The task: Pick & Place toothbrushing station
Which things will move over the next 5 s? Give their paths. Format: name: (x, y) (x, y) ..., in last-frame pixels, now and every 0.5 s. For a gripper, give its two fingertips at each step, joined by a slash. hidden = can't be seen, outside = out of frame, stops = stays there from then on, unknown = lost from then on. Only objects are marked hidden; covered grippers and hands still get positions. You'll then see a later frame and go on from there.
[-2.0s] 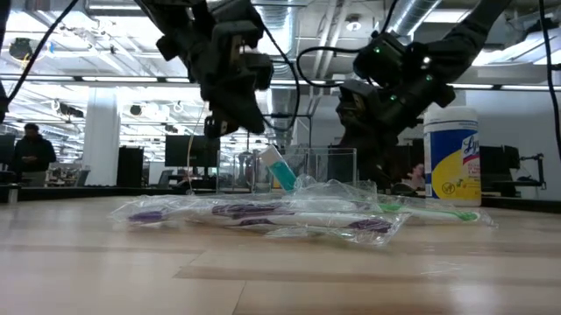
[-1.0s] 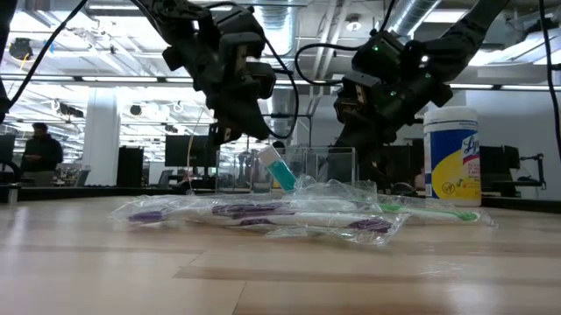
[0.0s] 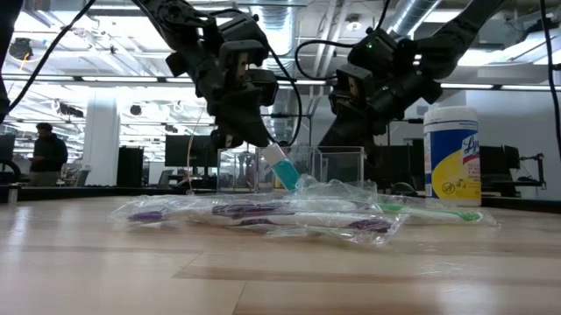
clear plastic organizer: (290, 171) (290, 171) (290, 171) (289, 171) (289, 171) (289, 171) (291, 171) (289, 173) (277, 174) (270, 173) (260, 173)
small teal mouthwash bottle: (282, 169) (282, 169) (282, 169) (281, 169) (281, 169) (281, 169) (284, 170) (285, 172) (278, 175) (272, 174) (267, 174)
robot's left gripper: (265, 144)/(265, 144) (271, 136)/(271, 136) (250, 153)/(250, 153) (239, 160)/(239, 160) (240, 161)/(240, 161) (242, 162)/(242, 162) (243, 162)/(243, 162) (234, 169)/(234, 169) (235, 169)/(235, 169) (236, 167)/(236, 167) (237, 161)/(237, 161)
robot's right gripper: (318, 149)/(320, 155) (316, 143)/(318, 149) (283, 103)/(284, 111) (256, 96)/(258, 104) (265, 110)/(267, 118) (259, 132)/(262, 139) (267, 142)/(270, 148) (283, 155)/(286, 160) (300, 156)/(302, 160) (297, 150)/(299, 154) (298, 128)/(301, 134)

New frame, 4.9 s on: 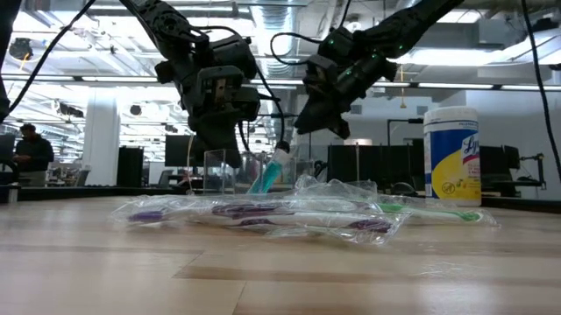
clear plastic organizer: (260, 173) (259, 173) (259, 173) (259, 173) (259, 173) (260, 173) (261, 165) (261, 152) (261, 148) (266, 152) (272, 157)
small teal mouthwash bottle: (267, 173) (265, 176) (265, 176) (265, 176) (265, 176) (265, 176) (271, 167) (277, 153) (276, 147) (280, 151) (287, 157)
robot's left gripper: (235, 165)/(235, 165) (231, 140)/(231, 140) (233, 108)/(233, 108) (228, 110)/(228, 110) (228, 110)/(228, 110) (228, 109)/(228, 109) (227, 108)/(227, 108) (228, 108)/(228, 108) (228, 111)/(228, 111) stops
robot's right gripper: (296, 127)/(298, 132) (298, 129)/(302, 137) (307, 157)/(313, 164) (301, 157)/(307, 164) (300, 157)/(306, 164) (301, 156)/(309, 165) (299, 176)/(300, 177) (312, 165)/(312, 165) (311, 155)/(311, 155) (325, 159)/(326, 159) (333, 162)/(333, 162)

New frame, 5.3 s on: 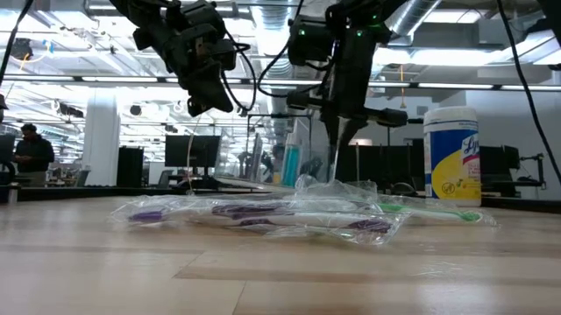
clear plastic organizer: (276, 161) (279, 165) (280, 174) (282, 174) (288, 174) (293, 174) stops
small teal mouthwash bottle: (291, 160) (292, 162) (288, 169) (288, 169) (294, 169) (301, 168) stops
robot's left gripper: (230, 109)/(230, 109) (231, 105)/(231, 105) (231, 104)/(231, 104) (236, 100)/(236, 100) (252, 77)/(252, 77) (253, 77)/(253, 77) (252, 81)/(252, 81) (250, 109)/(250, 109) (251, 117)/(251, 117) stops
robot's right gripper: (333, 161)/(333, 161) (337, 163)/(337, 163) (333, 162)/(341, 163) (344, 160)/(352, 161) (363, 108)/(373, 111) (371, 128)/(380, 130) (353, 149)/(359, 154) (349, 148)/(357, 154) (346, 149)/(353, 154) (355, 170)/(363, 177) (348, 179)/(356, 184)

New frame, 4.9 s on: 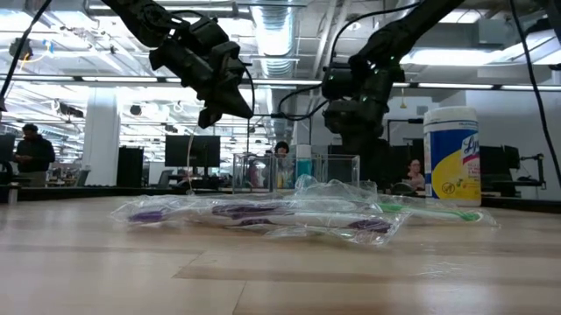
robot's left gripper: (251, 116)/(251, 116) (250, 116)/(250, 116) (250, 117)/(250, 117) (250, 116)/(250, 116) (251, 115)/(251, 115) (252, 113)/(252, 113) (252, 112)/(252, 112) (252, 111)/(252, 111) (252, 107)/(252, 107) stops
robot's right gripper: (344, 172)/(352, 178) (349, 191)/(357, 197) (343, 191)/(352, 196) (344, 198)/(353, 202) (347, 198)/(351, 199) (346, 193)/(347, 194) (339, 190)/(350, 196) (338, 208)/(349, 213) (329, 195)/(342, 200) (313, 181)/(326, 189) (322, 186)/(336, 191)

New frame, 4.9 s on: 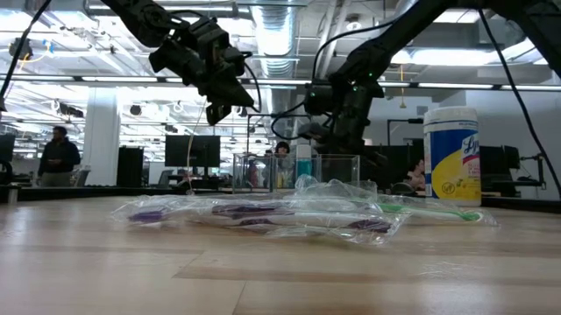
small teal mouthwash bottle: hidden hidden hidden hidden hidden (328, 131) (319, 77) (320, 76) (317, 69) (314, 60) (308, 65)
robot's left gripper: (251, 104)/(251, 104) (249, 107)/(249, 107) (247, 109)/(247, 109) (238, 123)/(238, 123) (242, 119)/(242, 119) (267, 84)/(267, 84) (284, 63)/(284, 63) (281, 44)/(283, 48) (295, 63)/(293, 72) (298, 45)/(297, 54) (297, 50)/(294, 58)
robot's right gripper: (324, 185)/(337, 191) (321, 188)/(335, 194) (319, 199)/(331, 204) (321, 200)/(328, 202) (326, 191)/(332, 193) (344, 125)/(348, 128) (334, 74)/(338, 79) (335, 72)/(339, 78) (332, 63)/(335, 70) (329, 56)/(333, 64) (325, 51)/(329, 59)

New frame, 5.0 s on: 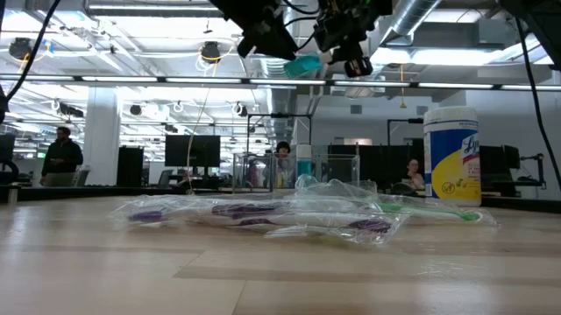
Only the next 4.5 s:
small teal mouthwash bottle: (308, 65) (306, 64) (309, 66) (304, 63) (303, 60) (303, 60) (290, 58) hidden hidden hidden
robot's left gripper: (297, 50)/(294, 58) (293, 51)/(289, 59) (297, 40)/(293, 47) (301, 56)/(297, 63) (297, 69)/(295, 74) (297, 70)/(297, 72) (287, 68)/(287, 69) outside outside outside
robot's right gripper: (325, 51)/(329, 59) (325, 53)/(328, 61) (326, 57)/(329, 64) (322, 52)/(325, 60) (320, 49)/(323, 57) (319, 49)/(322, 57) (309, 20)/(313, 42) outside outside outside

